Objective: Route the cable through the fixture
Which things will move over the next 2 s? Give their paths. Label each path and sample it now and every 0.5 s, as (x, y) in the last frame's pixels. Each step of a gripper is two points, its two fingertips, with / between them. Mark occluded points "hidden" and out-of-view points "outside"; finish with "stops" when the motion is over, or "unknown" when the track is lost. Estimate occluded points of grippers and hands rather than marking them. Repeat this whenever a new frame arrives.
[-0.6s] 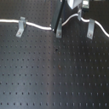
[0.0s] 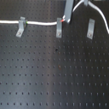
white cable: (60, 22) (60, 24) (60, 25) stops
robot gripper: (86, 6)/(87, 4) (87, 7)/(87, 5) (87, 12)/(87, 10) (86, 13)/(87, 11) (86, 14)/(87, 12)

